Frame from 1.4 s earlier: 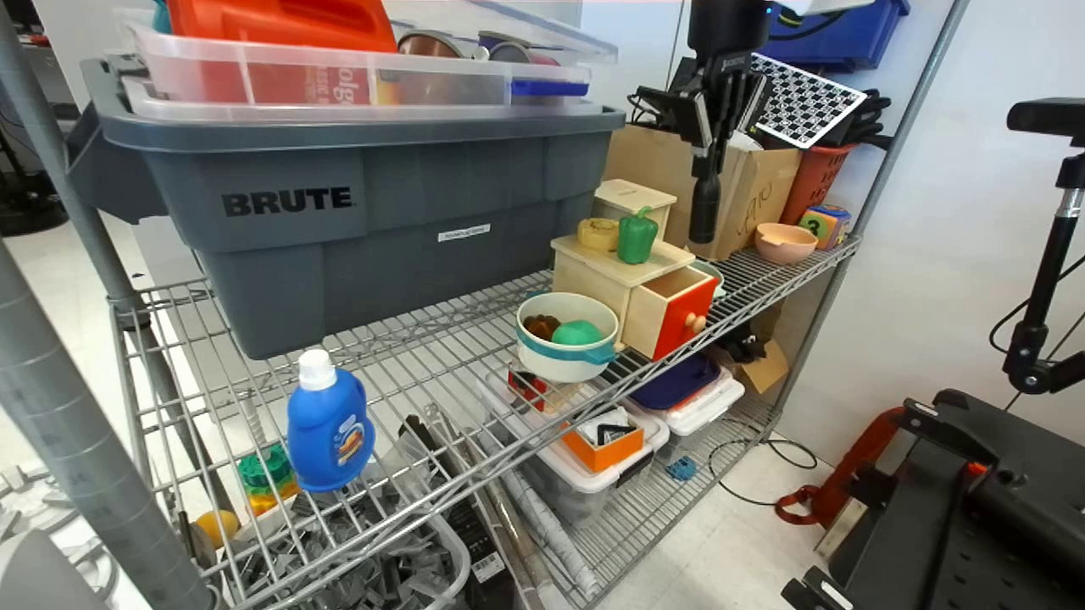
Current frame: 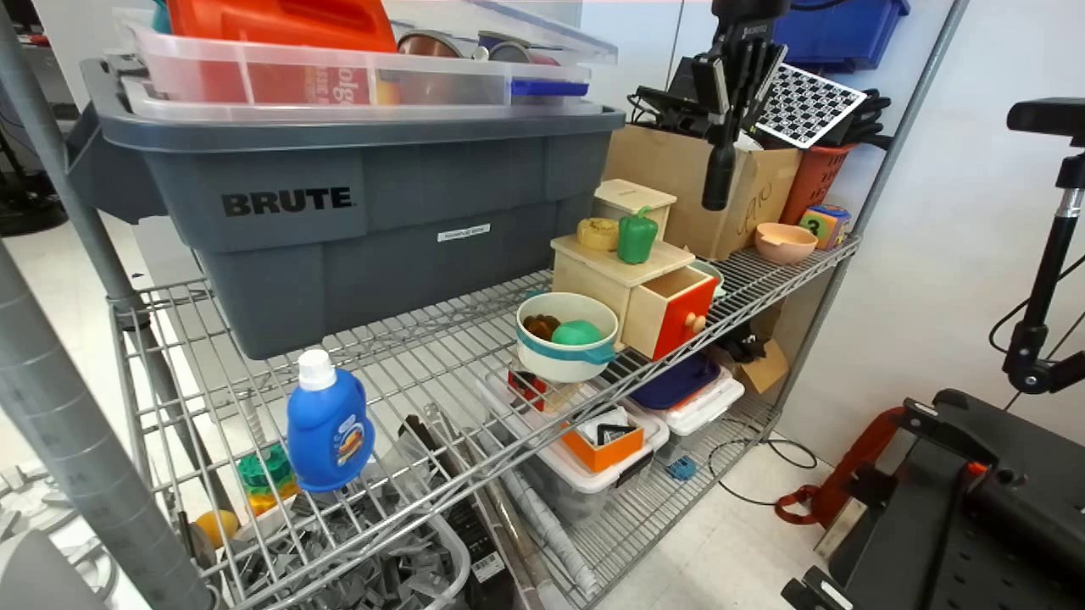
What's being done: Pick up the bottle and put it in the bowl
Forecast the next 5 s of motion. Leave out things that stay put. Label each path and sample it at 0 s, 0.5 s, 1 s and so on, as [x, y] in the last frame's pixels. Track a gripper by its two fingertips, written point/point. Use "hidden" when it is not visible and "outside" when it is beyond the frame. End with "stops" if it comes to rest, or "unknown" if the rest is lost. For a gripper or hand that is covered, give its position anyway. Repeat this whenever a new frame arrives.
black bottle: [717, 175] [716, 175] [715, 176] [711, 177] [713, 181] [716, 183] [709, 186] [698, 188] hidden hidden hidden
gripper: [727, 139]/[718, 143] [732, 141]/[723, 145] [734, 141]/[725, 144] [721, 148]/[711, 151] [715, 152]/[705, 155] [725, 158]/[716, 161] [718, 160]/[709, 162] [704, 164]/[696, 166] [707, 162]/[693, 166] [717, 151]/[684, 159] [716, 150]/[678, 160]

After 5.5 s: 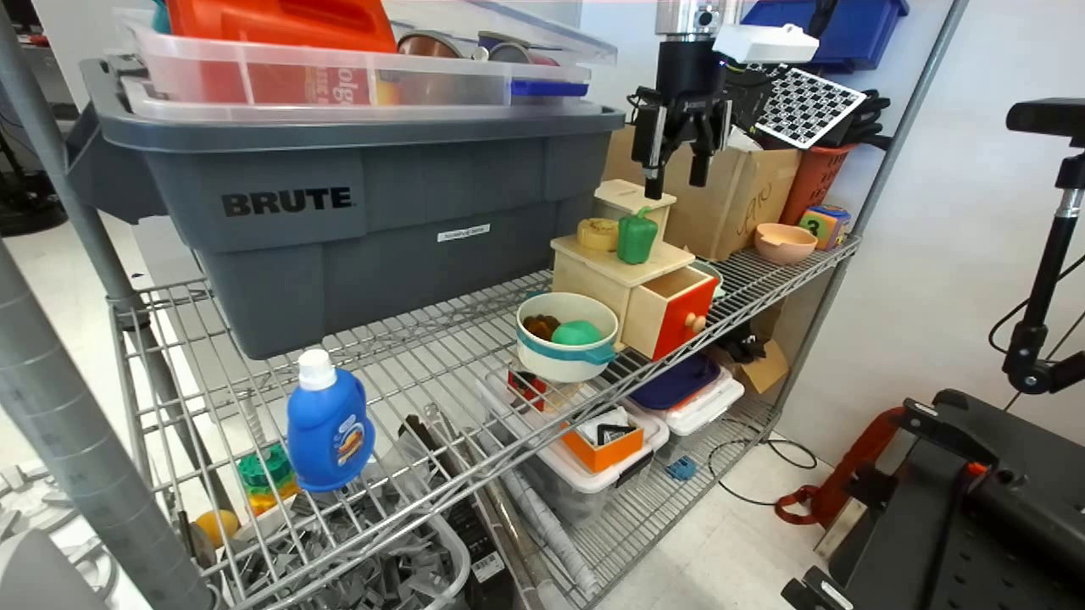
gripper: [696, 184]/[656, 197] [701, 187]/[657, 201] [721, 197]/[671, 216] [762, 205]/[705, 236] [793, 183]/[739, 212] [783, 199]/[743, 231] [764, 242]/[727, 284] stops

